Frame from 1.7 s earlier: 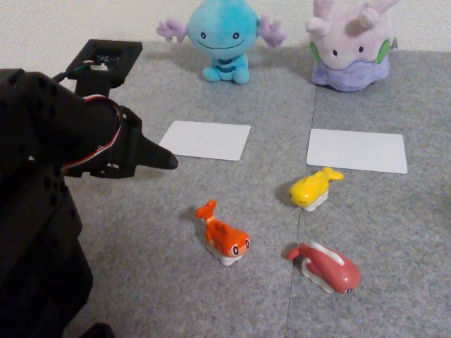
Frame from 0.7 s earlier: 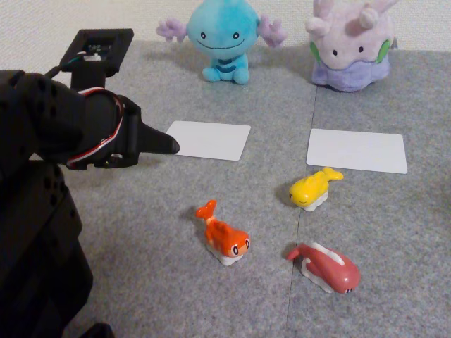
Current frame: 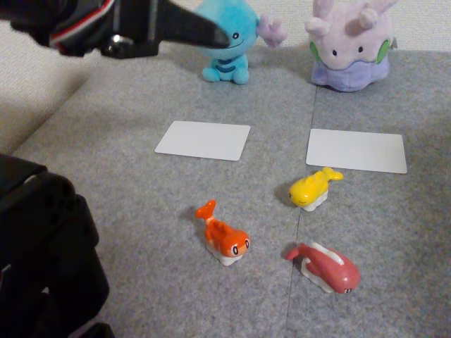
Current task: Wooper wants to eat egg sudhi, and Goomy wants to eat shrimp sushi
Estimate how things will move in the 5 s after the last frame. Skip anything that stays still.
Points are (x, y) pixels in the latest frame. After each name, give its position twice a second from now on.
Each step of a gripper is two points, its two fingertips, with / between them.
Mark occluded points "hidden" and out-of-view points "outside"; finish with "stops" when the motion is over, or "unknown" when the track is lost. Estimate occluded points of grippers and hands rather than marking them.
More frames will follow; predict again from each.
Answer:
yellow egg sushi fish toy: (313, 189) (313, 189) (313, 189) (313, 189) (310, 188) (295, 183) (218, 95) (184, 96) (184, 108) (200, 124) (206, 132)
gripper: (161, 48)/(207, 53) (240, 93)/(284, 102) (283, 153)/(325, 169) (291, 186)/(328, 205) (289, 195)/(310, 206) (289, 191)/(291, 192) (229, 115)/(231, 116) (154, 84)/(157, 84) (181, 114)/(183, 114) (199, 126)/(201, 127) (201, 141)/(215, 143)

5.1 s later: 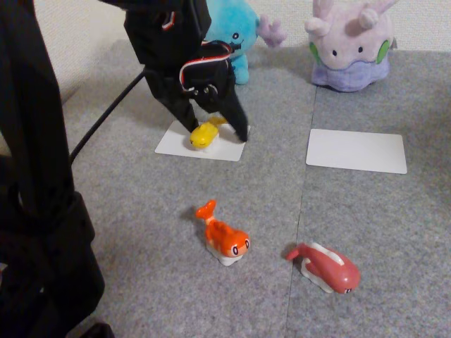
orange shrimp sushi fish toy: (224, 236) (224, 236) (224, 236) (224, 236) (224, 236) (224, 236) (224, 236) (223, 238) (217, 242) (221, 231) (248, 194)
gripper: (203, 139)/(226, 142) (183, 116)/(222, 120) (106, 66)/(158, 59) (114, 105)/(171, 81) (160, 224)/(213, 199) (186, 256)/(236, 229) (190, 267)/(238, 238) (186, 275)/(223, 254) (192, 285)/(214, 273) (202, 271)/(204, 270) (234, 186)/(236, 186)

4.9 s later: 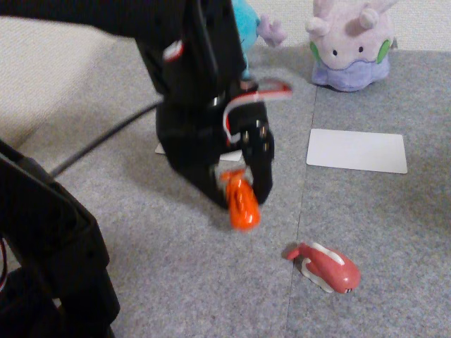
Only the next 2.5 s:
orange shrimp sushi fish toy: (241, 200) (276, 172) (312, 143) (347, 115) (351, 130) (354, 139)
gripper: (232, 209)/(233, 209) (252, 121)/(253, 121) (303, 120)/(304, 119) (342, 124)/(343, 124) (344, 140)/(345, 140) (347, 140)/(349, 140)

